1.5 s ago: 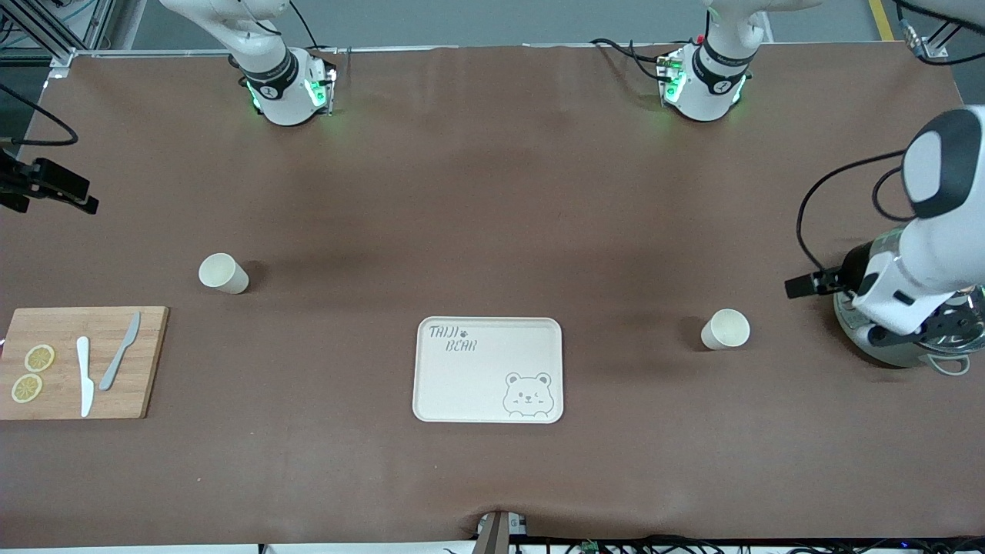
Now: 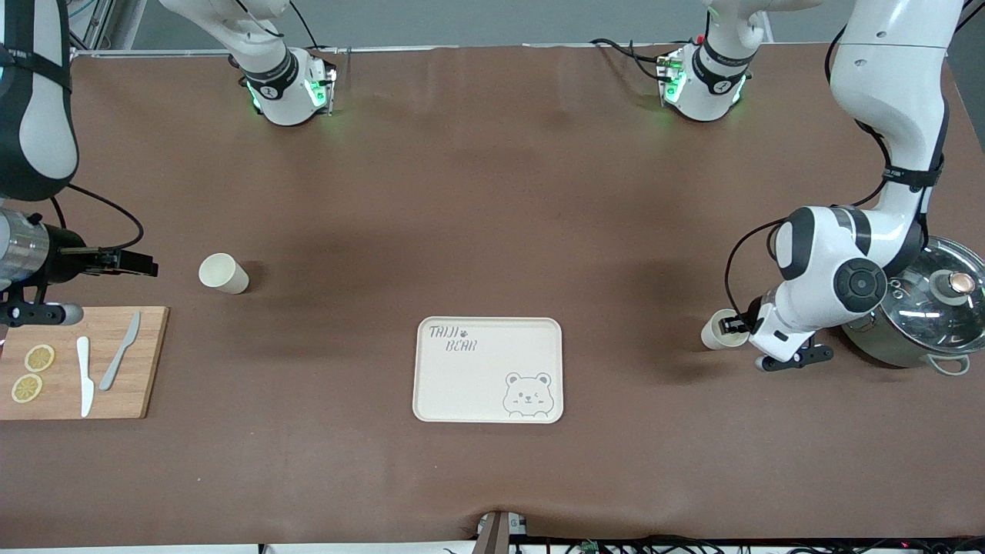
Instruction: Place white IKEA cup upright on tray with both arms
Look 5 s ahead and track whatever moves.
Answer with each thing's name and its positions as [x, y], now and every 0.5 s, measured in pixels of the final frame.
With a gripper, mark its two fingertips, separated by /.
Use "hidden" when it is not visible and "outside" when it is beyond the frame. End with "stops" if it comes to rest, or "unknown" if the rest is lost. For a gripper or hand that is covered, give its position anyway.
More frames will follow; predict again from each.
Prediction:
white cup: [723, 329] [699, 332] [676, 336] [602, 354] [546, 359] [537, 361] stops
white cup: [223, 274] [223, 274] [223, 274] [223, 274] [223, 274] [223, 274] [227, 272] [232, 277] [245, 289] [280, 302] [333, 314]
robot's left gripper: [727, 327]/[749, 323] [734, 325]/[735, 325] [693, 331]/[695, 330] [610, 341]/[612, 340] [553, 356]/[554, 355] [548, 355]/[562, 350] [568, 388]/[608, 370] [691, 406]/[737, 383] [837, 383]/[888, 360] [865, 301]/[924, 279] [859, 233]/[920, 215]
robot's right gripper: [101, 269]/[154, 270] [101, 276]/[149, 280] [102, 305]/[147, 312] [141, 294]/[180, 302] [157, 271]/[195, 279] [179, 260]/[210, 267] [206, 260]/[211, 262] [212, 266]/[212, 266] [228, 278]/[228, 278] [257, 289]/[257, 289] [330, 300]/[331, 301]

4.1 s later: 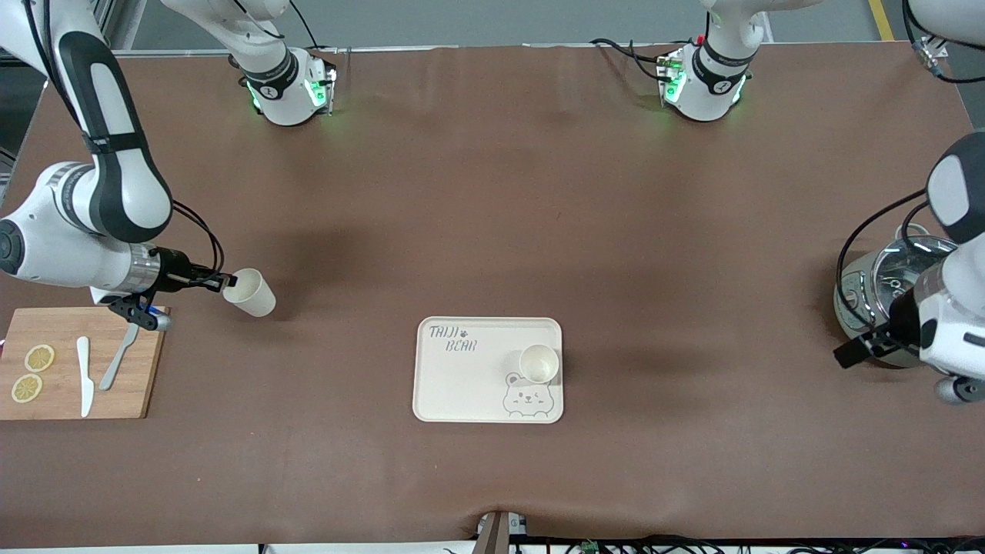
white cup: [249, 292] [292, 305] [355, 318] [407, 326] [428, 332] [434, 336] stops
robot's left gripper: [844, 361]/[898, 337] [864, 281]/[924, 260] [851, 213]/[912, 196] [836, 193]/[895, 184] [829, 186]/[894, 176] [871, 179]/[933, 171] [881, 176]/[945, 168] [888, 175]/[953, 167] [892, 181]/[957, 172] [898, 180]/[965, 170] [897, 175]/[964, 165]
robot's right gripper: [233, 280]/[234, 281] [273, 290]/[274, 291] [357, 304]/[358, 304] [405, 305]/[405, 306] [424, 318]/[424, 318] [432, 320]/[435, 327] [424, 307]/[439, 339] [400, 299]/[422, 335] [333, 320]/[360, 355] [218, 305]/[250, 332] [108, 259]/[160, 267]

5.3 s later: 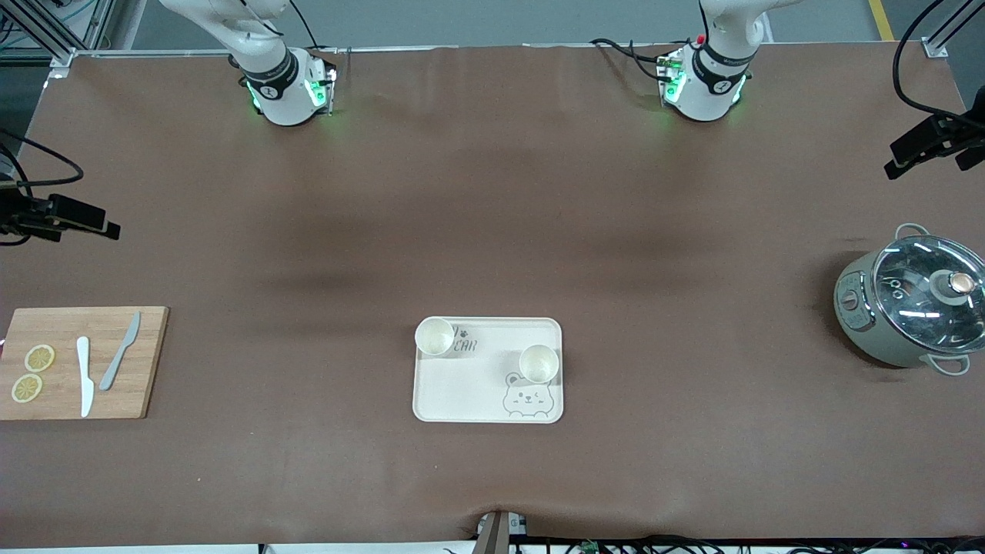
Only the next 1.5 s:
robot's left gripper: [891, 174]/[958, 165] [859, 174]/[927, 169] stops
robot's right gripper: [64, 237]/[118, 235] [51, 227]/[111, 223] [54, 198]/[113, 195] [39, 191]/[98, 192]

